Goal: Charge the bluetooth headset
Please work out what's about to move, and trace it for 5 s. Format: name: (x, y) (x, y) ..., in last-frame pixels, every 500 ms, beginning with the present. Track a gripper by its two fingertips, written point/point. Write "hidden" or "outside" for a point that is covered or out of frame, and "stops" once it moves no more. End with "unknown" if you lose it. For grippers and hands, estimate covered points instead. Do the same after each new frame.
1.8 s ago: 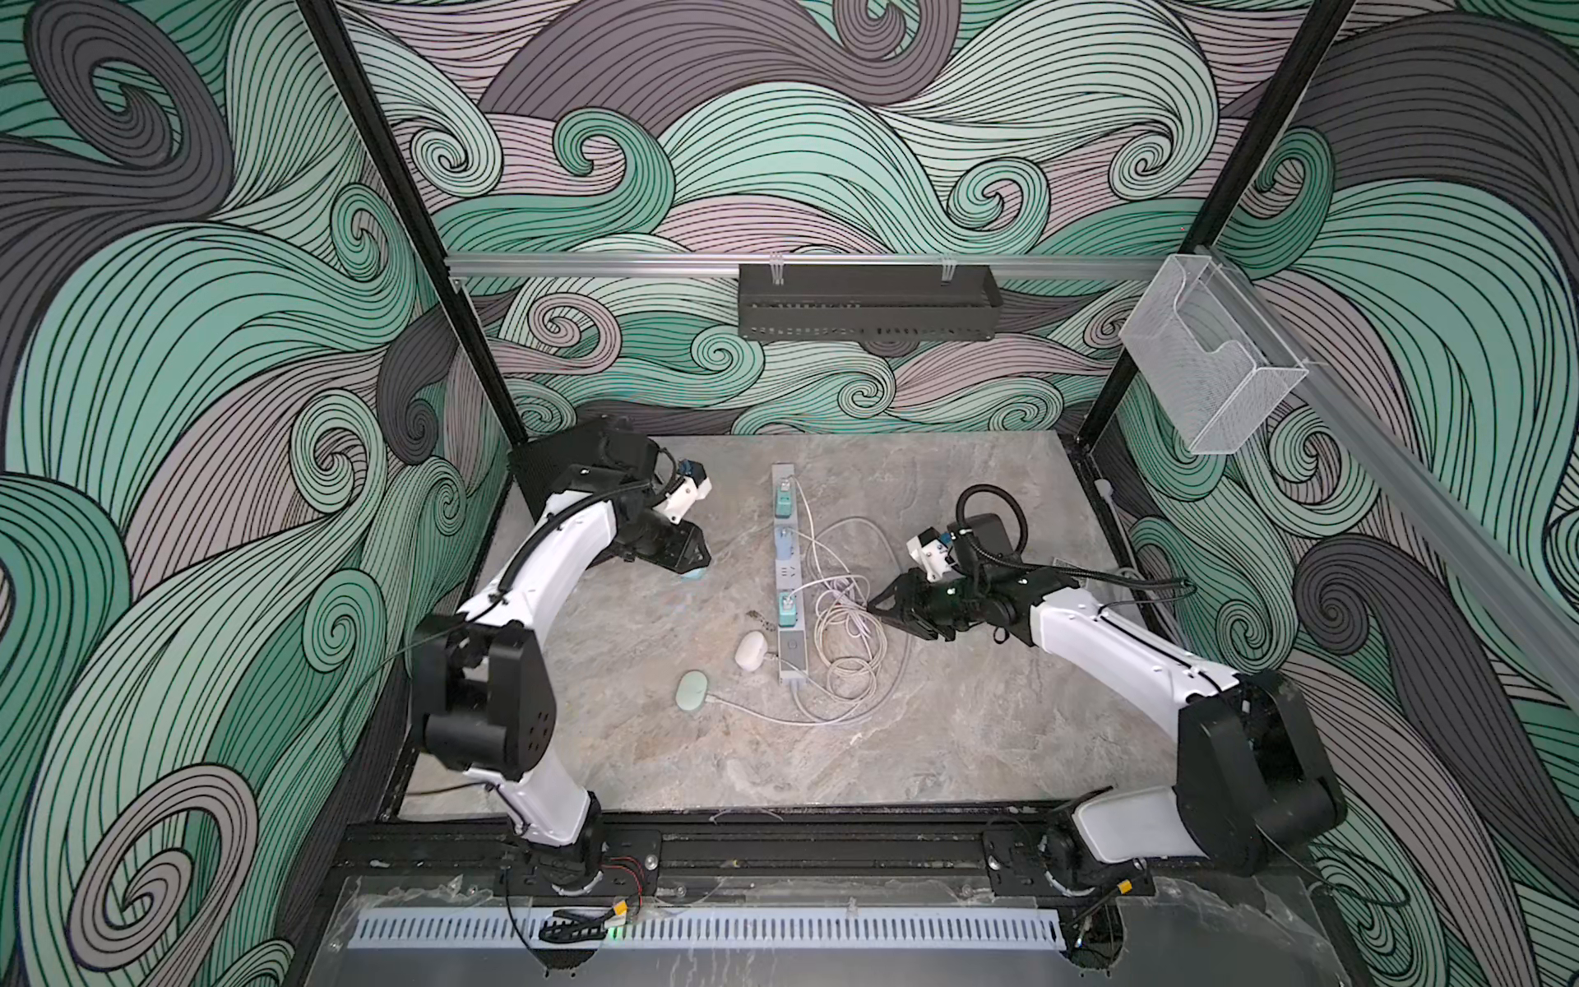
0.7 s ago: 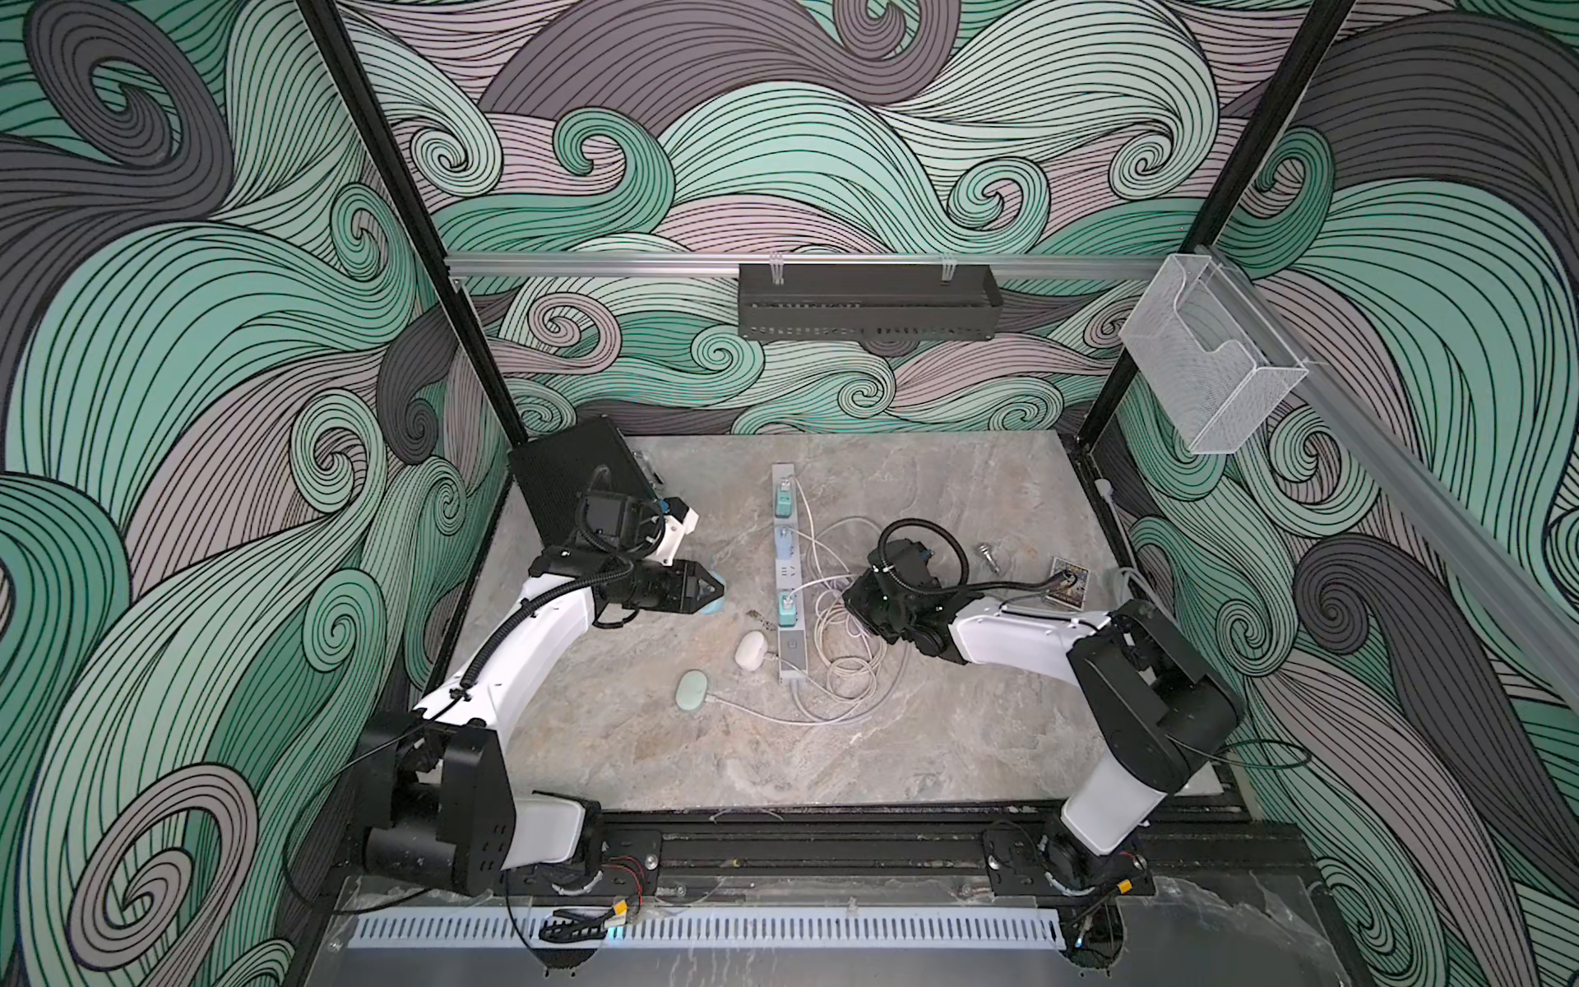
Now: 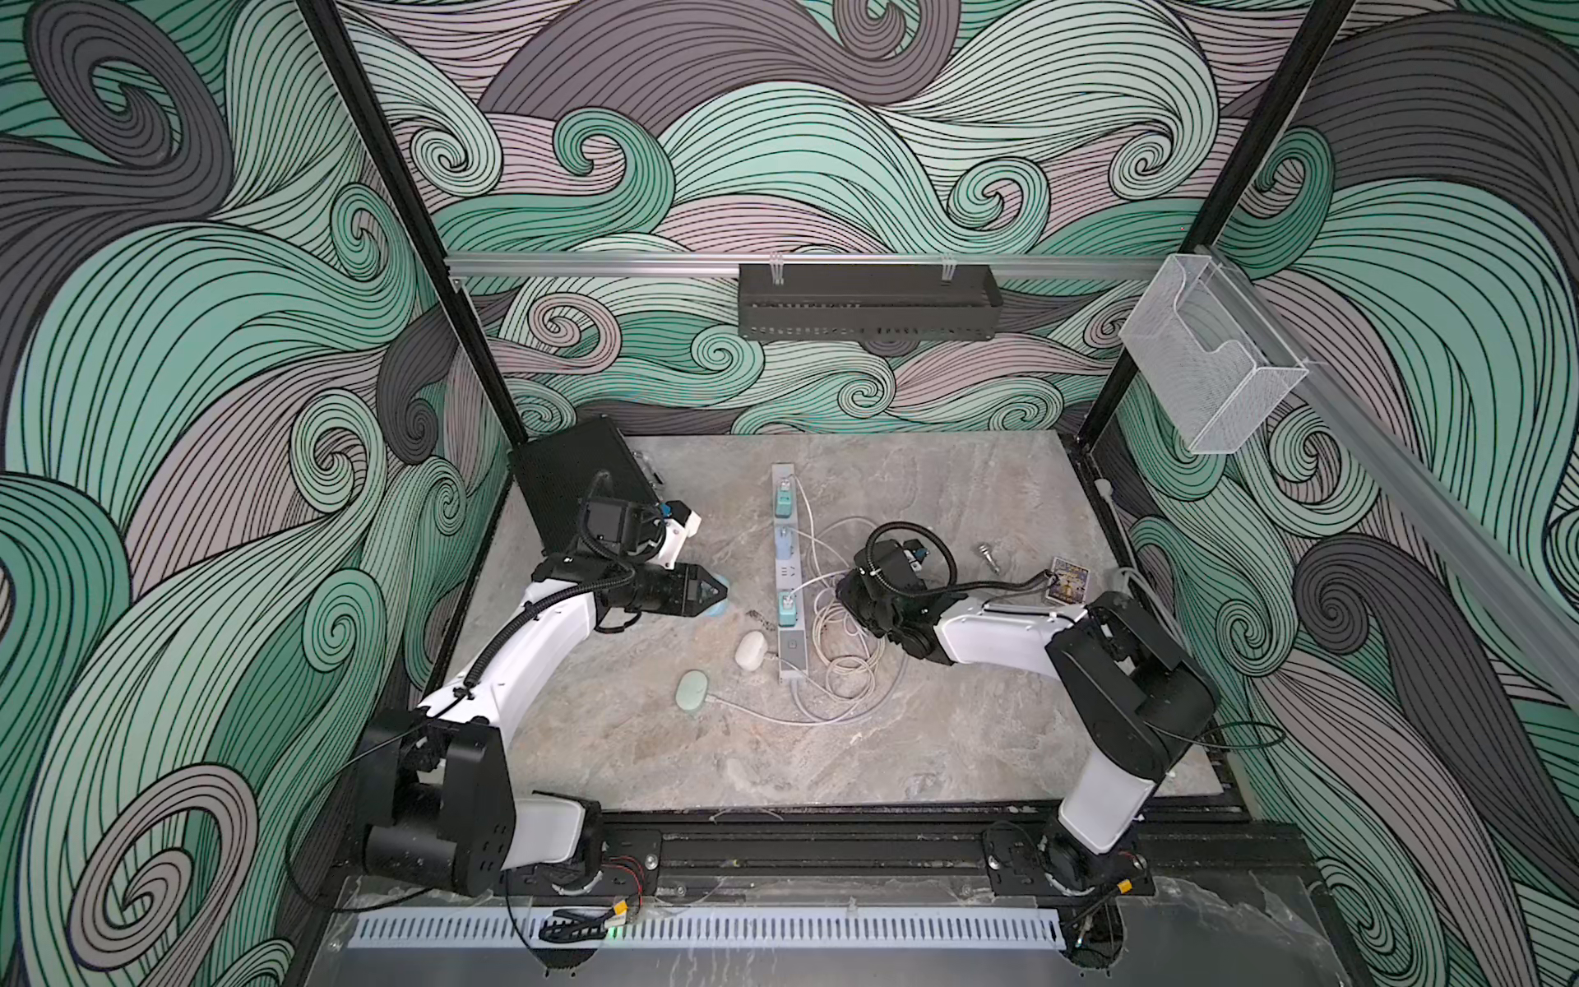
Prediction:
blue earbud case: (715, 607) (715, 607) (717, 605) (755, 591) (785, 593) (798, 600) (803, 603) stops
robot's left gripper: (704, 591)/(722, 593) (705, 591)/(723, 592) (703, 588)/(722, 589) (743, 586)/(759, 593) (778, 590)/(793, 603) (791, 600)/(805, 617) (792, 602)/(805, 620) (796, 605)/(809, 623) stops
robot's right gripper: (841, 582)/(849, 591) (842, 582)/(844, 584) (839, 608)/(841, 609) (825, 648)/(826, 647) (819, 638)/(820, 638) (819, 638)/(821, 638) (821, 638)/(823, 638) (821, 640)/(823, 640) (826, 644)/(827, 644) (827, 636)/(828, 637) (827, 630)/(829, 630)

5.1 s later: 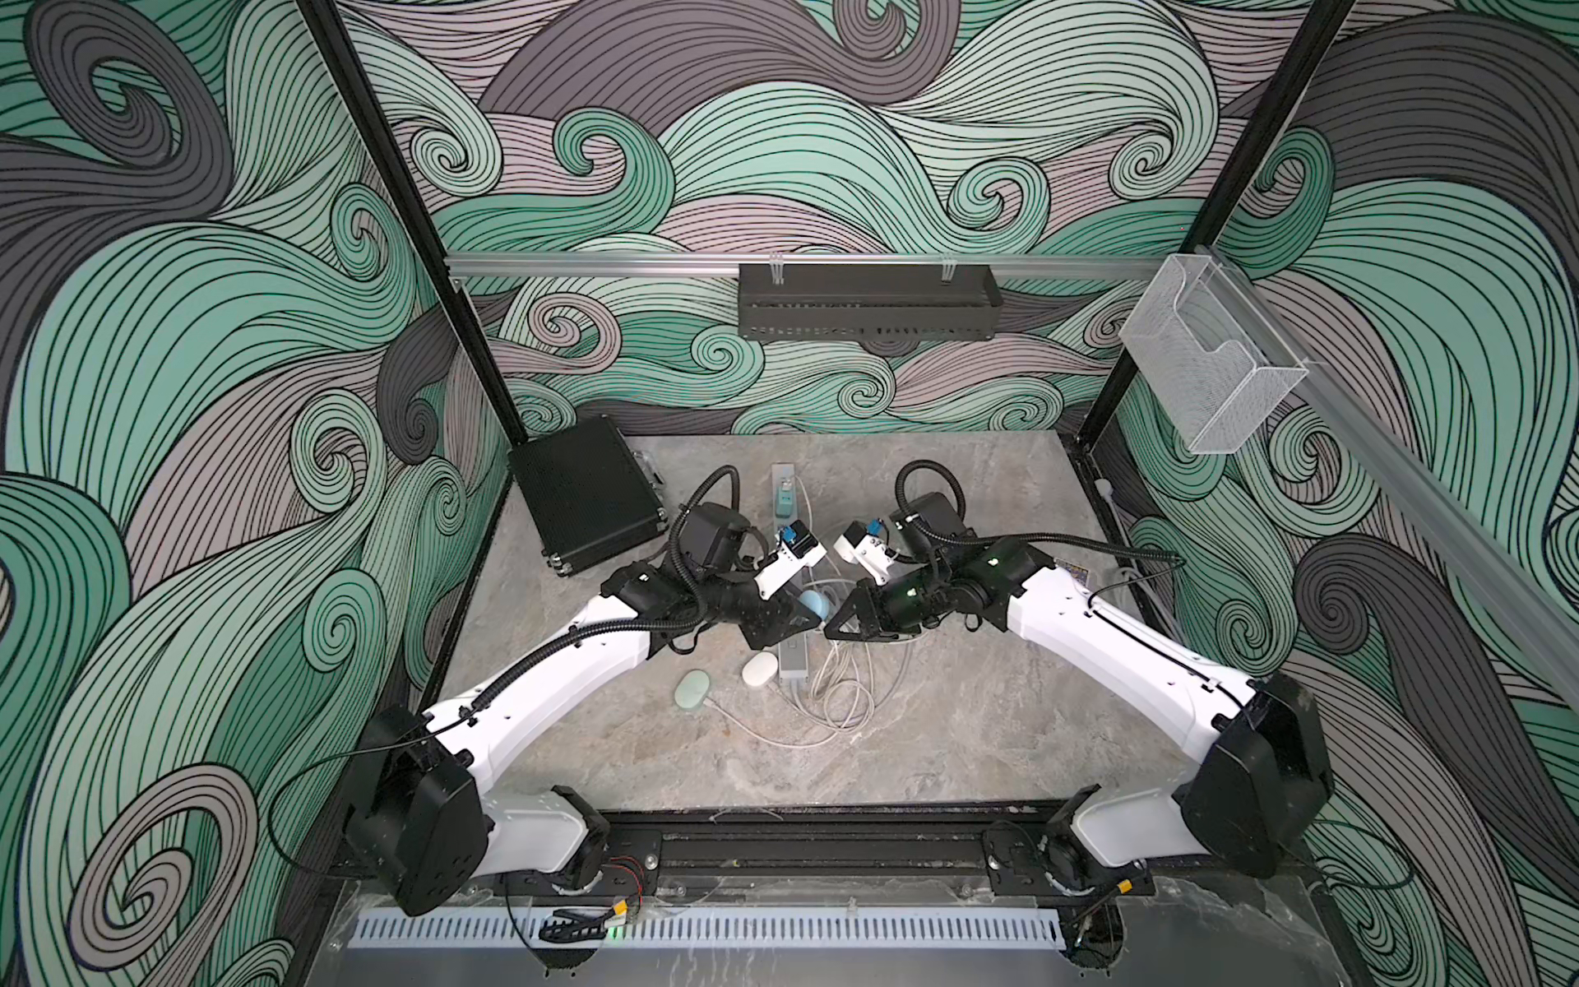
blue earbud case: (814, 602) (809, 594) (807, 590) hidden hidden hidden (747, 597) stops
robot's left gripper: (808, 605)/(820, 625) (807, 596)/(821, 614) (838, 598)/(849, 616) (837, 631)/(844, 646) (766, 567)/(790, 581) (700, 563)/(733, 566) (653, 583)/(685, 576) (627, 599)/(660, 589) (586, 589)/(626, 579) (564, 595)/(603, 583) (581, 581)/(617, 576)
robot's right gripper: (828, 629)/(829, 629) (826, 618)/(828, 618) (808, 584)/(809, 584) (810, 517)/(813, 517) (863, 541)/(891, 539) (885, 561)/(917, 551) (883, 596)/(905, 587) (873, 606)/(901, 591) (911, 560)/(951, 546) (989, 576)/(1043, 577) (981, 564)/(1033, 565)

